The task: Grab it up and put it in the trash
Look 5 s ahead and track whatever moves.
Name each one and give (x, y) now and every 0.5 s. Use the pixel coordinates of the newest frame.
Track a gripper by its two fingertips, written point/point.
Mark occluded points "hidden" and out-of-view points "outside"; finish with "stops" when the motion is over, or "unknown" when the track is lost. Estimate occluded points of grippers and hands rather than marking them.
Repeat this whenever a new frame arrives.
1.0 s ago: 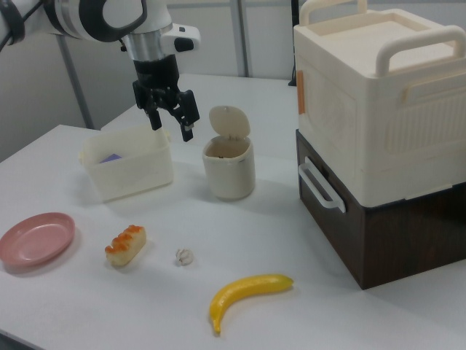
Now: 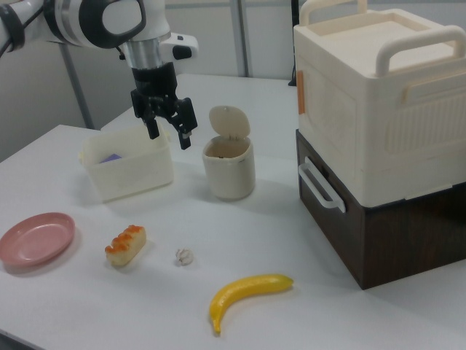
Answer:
crumpled white paper ball: (184, 257) (184, 257) (184, 257) (184, 257) (184, 257) (184, 257) (184, 257) (189, 236) (199, 192) (209, 148) (217, 130)
gripper: (187, 147)/(158, 138) (183, 156)/(154, 147) (181, 181)/(153, 172) (187, 229)/(159, 217) (204, 256)/(177, 244) (201, 254)/(173, 245) (197, 250)/(171, 242) (198, 261)/(175, 255) (192, 256)/(184, 254) (203, 155)/(196, 151) (219, 133)/(216, 127)

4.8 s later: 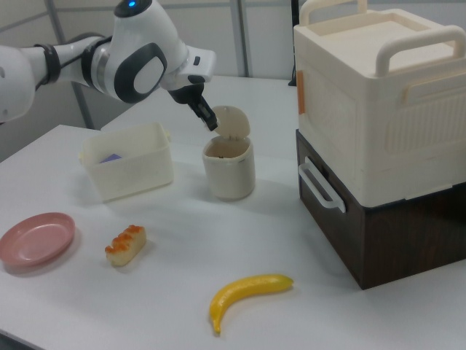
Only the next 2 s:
crumpled white paper ball: (215, 125) (219, 135) (223, 144) hidden hidden
gripper: (215, 128)/(211, 122) (218, 145)/(215, 139) (224, 142)/(217, 131) (196, 162)/(172, 155) (201, 147)/(172, 138)

